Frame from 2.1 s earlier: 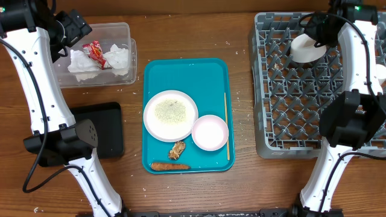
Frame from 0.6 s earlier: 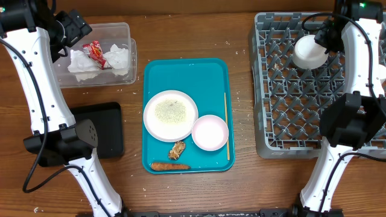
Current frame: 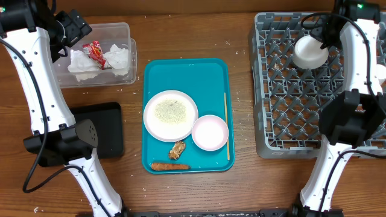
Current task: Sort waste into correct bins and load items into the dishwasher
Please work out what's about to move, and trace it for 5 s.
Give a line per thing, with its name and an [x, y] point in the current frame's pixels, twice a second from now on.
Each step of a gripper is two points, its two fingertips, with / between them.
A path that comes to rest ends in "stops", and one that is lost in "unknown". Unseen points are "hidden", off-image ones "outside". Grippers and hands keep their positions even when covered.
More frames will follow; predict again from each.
robot's right gripper: [323, 38]/[323, 38] [324, 41]/[324, 41] [331, 45]/[331, 45] [324, 42]/[324, 42] [317, 52]/[317, 52] [276, 63]/[276, 63] [188, 100]/[218, 95] [177, 128]/[205, 125] [189, 131]/[201, 131] [190, 128]/[198, 128] [192, 129]/[198, 129]

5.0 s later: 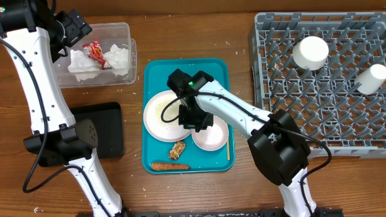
small pink bowl: [210, 133] [215, 129] [243, 107] [308, 60] [307, 61] [309, 65] [324, 71] [315, 80] stops
robot's right gripper: [192, 129]/[198, 129] [198, 133]/[198, 133] [216, 104]/[216, 104] [303, 51]/[303, 51] [303, 54]/[303, 54] [317, 62]/[317, 62] [337, 68]/[338, 70] [336, 78]/[336, 79] [310, 69]/[315, 73] [217, 71]/[244, 70] [206, 78]/[231, 78]

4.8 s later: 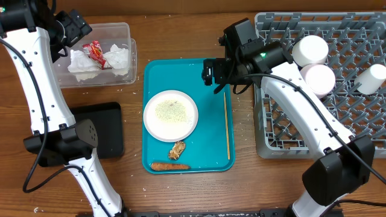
robot's left gripper: [61, 56]/[87, 33] [61, 56]/[87, 33] [61, 56]/[87, 33] [63, 54]/[87, 30] [124, 46]/[150, 32] [181, 82]/[213, 81] [189, 109]/[210, 109] [187, 103]/[204, 106] [188, 108]/[204, 110] [192, 109]/[204, 110] [192, 108]/[202, 108]
robot's right gripper: [204, 78]/[232, 77] [204, 87]/[228, 87] [225, 63]/[255, 66] [312, 43]/[340, 60] [321, 43]/[349, 62] stops

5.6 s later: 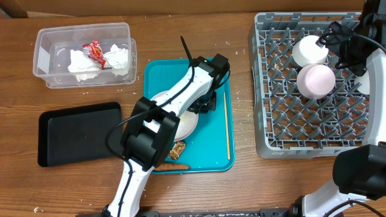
pale pink plate: [171, 116] [165, 109] [159, 103] [141, 97] [121, 98] [106, 105] [101, 110] [103, 115] [104, 119] [107, 118] [102, 115]
pile of rice: [171, 113] [165, 106] [159, 100] [142, 95] [122, 96] [105, 104] [97, 109] [97, 115] [97, 121] [99, 124] [92, 124]
robot's left gripper: [195, 111]/[198, 111] [192, 114]/[192, 114] [186, 104]/[186, 104] [175, 98]/[175, 98] [146, 87]/[146, 87] [126, 91]/[126, 91] [124, 89]/[124, 89] [128, 95]/[128, 95] [119, 96]/[119, 96] [118, 92]/[118, 92] [109, 89]/[109, 89]

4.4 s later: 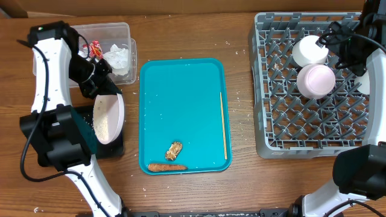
pale pink plate: [109, 118] [101, 116] [105, 112] [106, 110] [105, 112] [98, 115] [93, 115] [90, 112] [88, 110] [83, 110] [80, 112]
pile of rice: [100, 124] [92, 124] [93, 125] [93, 125] [93, 126] stops
robot's left gripper: [120, 93]/[120, 93] [108, 90]/[108, 89] [108, 85]/[108, 85] [108, 83]/[108, 83] [110, 85]/[110, 85] [92, 93]/[92, 92] [89, 90]/[89, 90] [83, 88]/[83, 88] [77, 87]/[77, 87] [70, 87]/[70, 86] [64, 86]/[64, 86]

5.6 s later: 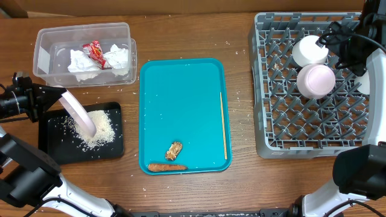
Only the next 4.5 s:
pale pink plate: [78, 113] [77, 118] [97, 109] [88, 118] [118, 105] [149, 92] [158, 94] [160, 96] stops
robot's left gripper: [66, 91]/[66, 90] [68, 94]/[68, 94] [88, 85]/[88, 85] [92, 92]/[92, 91] [143, 86]/[143, 86] [180, 85]/[180, 85] [181, 87]/[182, 87] [181, 87]/[191, 87] [178, 85]/[178, 85] [181, 96]/[181, 96]

